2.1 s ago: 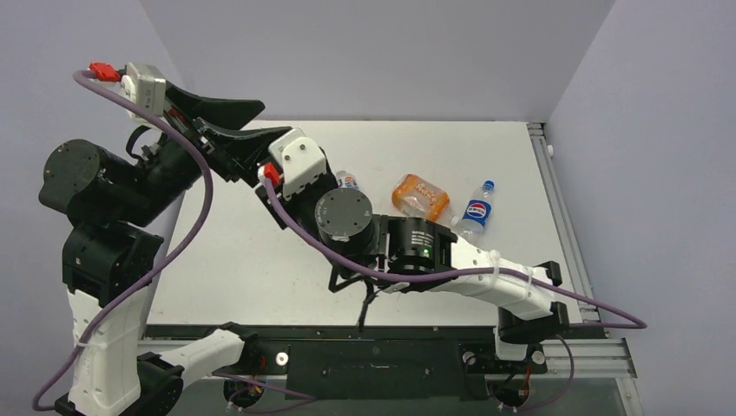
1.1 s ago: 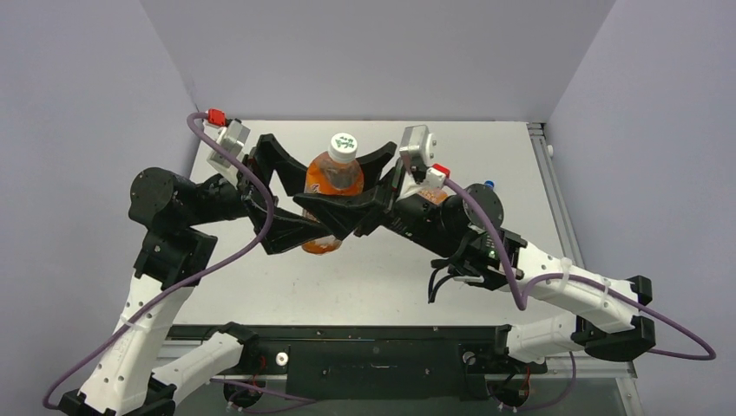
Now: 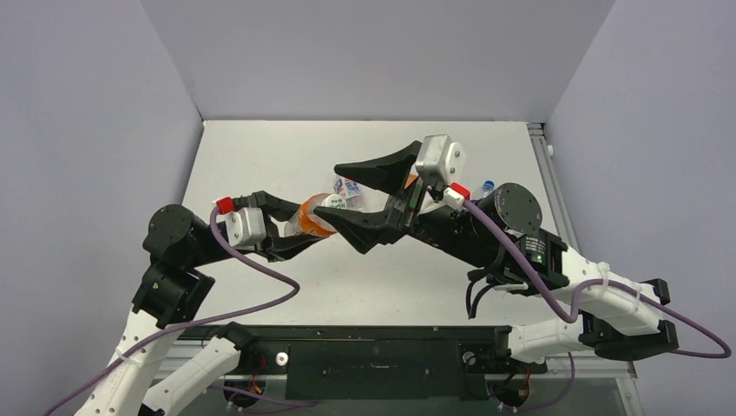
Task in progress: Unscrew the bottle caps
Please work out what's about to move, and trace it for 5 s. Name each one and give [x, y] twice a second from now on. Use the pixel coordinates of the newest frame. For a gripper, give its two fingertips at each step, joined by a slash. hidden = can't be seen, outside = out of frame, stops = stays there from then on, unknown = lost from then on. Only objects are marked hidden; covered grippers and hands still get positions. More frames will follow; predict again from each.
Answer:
robot's left gripper: [326, 212]/[330, 227] [329, 208]/[333, 222] [327, 188]/[337, 233] [327, 192]/[334, 228] [326, 196]/[332, 221] [331, 205]/[333, 217] [334, 237]/[328, 254] [334, 214]/[333, 232] [320, 193]/[326, 211] [316, 192]/[322, 210] [324, 203]/[328, 222]
robot's right gripper: [315, 208]/[330, 176] [310, 193]/[317, 181] [297, 205]/[304, 193] [290, 205]/[297, 194] [292, 195]/[301, 185] [288, 192]/[296, 181] [300, 239]/[298, 223] [310, 253]/[317, 198] [280, 221]/[297, 193] [280, 203]/[289, 190] [289, 217]/[293, 203]

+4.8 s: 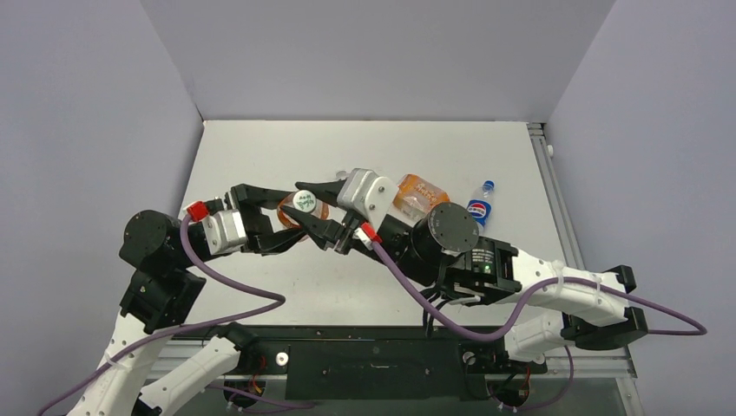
slim orange-labelled bottle with white cap: [302, 213] [309, 227] [312, 240] [312, 234] [312, 227] [312, 224] [312, 222] [308, 232] [300, 252] [300, 258] [308, 251]
robot's left gripper: [319, 195]/[324, 213] [332, 227]/[331, 248] [334, 234]/[331, 254] [334, 206]/[335, 224] [332, 205]/[334, 224] [334, 203]/[335, 220] [333, 199]/[335, 217] [334, 205]/[335, 223] [329, 234]/[323, 255] [327, 241]/[320, 262] [331, 237]/[327, 258]
robot's right gripper: [283, 207]/[291, 194] [305, 249]/[303, 233] [314, 266]/[309, 226] [308, 227]/[315, 180] [294, 193]/[298, 178] [292, 188]/[296, 176] [290, 186]/[294, 174] [291, 194]/[294, 182] [291, 235]/[285, 221] [306, 245]/[278, 214] [345, 226]/[339, 173]

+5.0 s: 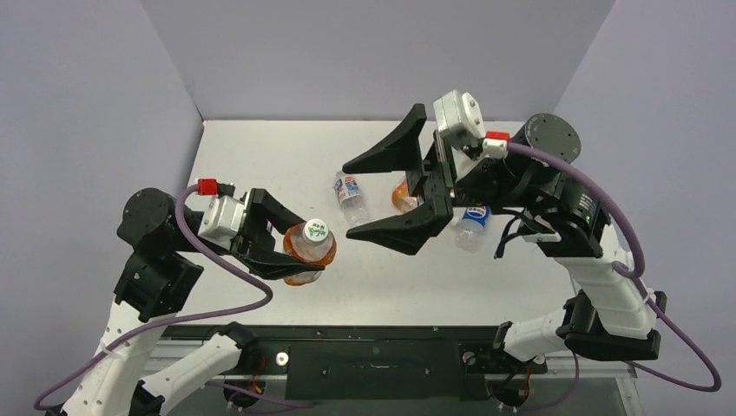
slim orange-labelled bottle with white cap: [308, 251] [309, 238] [309, 238] [330, 253] [356, 263] [375, 265] [392, 266] [392, 266] [388, 266] [394, 267] [396, 268]
clear water bottle with white cap: [352, 198] [352, 198] [352, 198] [352, 198] [352, 198] [352, 198] [352, 198] [351, 199] [345, 174] [329, 151] [311, 166]
robot's left gripper: [331, 236]/[328, 257] [331, 224]/[331, 244] [330, 197]/[338, 244] [308, 187]/[336, 211] [308, 201]/[336, 219] [270, 178]/[301, 192] [278, 189]/[306, 197] [278, 195]/[307, 200] [279, 193]/[306, 197] [306, 190]/[328, 208] [309, 183]/[330, 210]
robot's right gripper: [345, 231]/[340, 177] [315, 242]/[318, 205] [312, 203]/[315, 195] [456, 145]/[456, 145] [421, 145]/[438, 145] [342, 170]/[366, 163] [330, 182]/[354, 174] [334, 193]/[350, 189] [337, 191]/[352, 189] [314, 133]/[331, 131] [294, 161]/[315, 155]

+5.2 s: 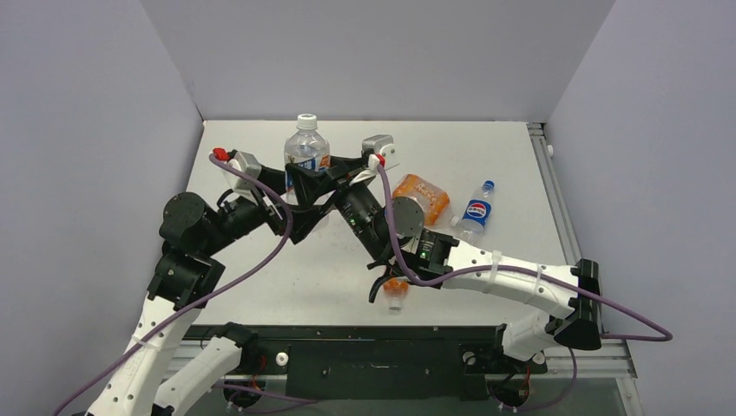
clear water bottle with white cap: [307, 168] [310, 173] [315, 196] [315, 197] [313, 198] [310, 199] [316, 208] [327, 223] [324, 212] [320, 202] [313, 197]
robot's left gripper: [307, 177]/[329, 202] [313, 183]/[323, 198] [317, 200]/[325, 219] [318, 201]/[326, 220] [322, 177]/[339, 216] [323, 174]/[341, 204] [331, 183]/[341, 203] [347, 206]/[348, 228] [347, 223]/[344, 247] [331, 179]/[341, 201] [328, 177]/[339, 199]
robot's right gripper: [290, 166]/[311, 160] [289, 171]/[320, 156] [319, 151]/[341, 130] [309, 166]/[318, 157] [302, 168]/[311, 161] [304, 160]/[315, 156] [304, 160]/[314, 155] [304, 178]/[311, 169] [305, 222]/[309, 190] [318, 161]/[350, 138] [309, 163]/[318, 157]

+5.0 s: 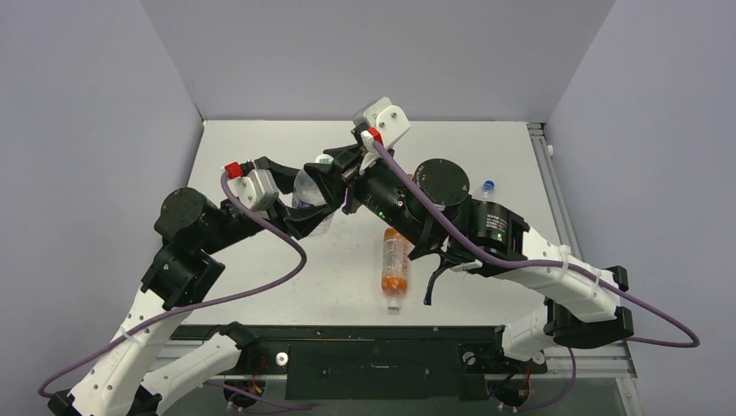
clear water bottle with white cap: [313, 197] [321, 212] [325, 224] [321, 204] [318, 200] [318, 201] [327, 218] [323, 219] [307, 190] stops
robot's left gripper: [328, 177]/[339, 199] [333, 183]/[342, 205] [344, 213]/[344, 239] [336, 186]/[344, 210] [330, 179]/[340, 202] [330, 178]/[340, 199] [343, 201]/[346, 225] [343, 207]/[345, 231] [317, 167]/[331, 187] stops
robot's right gripper: [308, 164]/[319, 156] [310, 170]/[317, 160] [318, 212]/[316, 199] [342, 191]/[365, 145] [299, 159]/[329, 137] [306, 155]/[315, 148] [314, 188]/[315, 177] [325, 194]/[327, 154] [308, 140]/[343, 115] [294, 152]/[317, 137] [300, 149]/[309, 144]

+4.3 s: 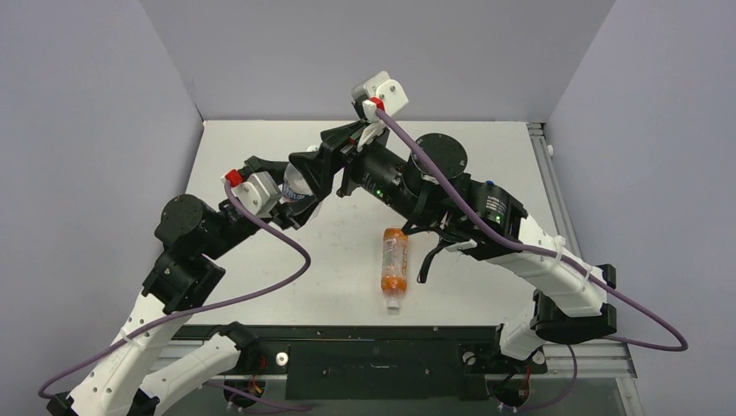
clear water bottle with white cap: [301, 185] [304, 187] [308, 189] [314, 194] [320, 207] [324, 215] [316, 194] [317, 193] [324, 201] [333, 226] [328, 209]
robot's left gripper: [314, 164]/[328, 184] [316, 165]/[330, 185] [318, 168]/[332, 187] [323, 173]/[336, 192] [348, 221]/[348, 245] [338, 192]/[345, 216] [327, 173]/[340, 193] [327, 172]/[340, 192] [332, 177]/[344, 197] [351, 215]/[352, 238] [343, 193]/[349, 215]
robot's right gripper: [292, 155]/[316, 139] [302, 148]/[314, 140] [301, 149]/[318, 139] [305, 153]/[312, 146] [323, 206]/[322, 195] [327, 161]/[350, 128] [303, 155]/[328, 139] [308, 155]/[324, 145] [311, 160]/[319, 153] [326, 202]/[325, 192] [323, 170]/[349, 139]

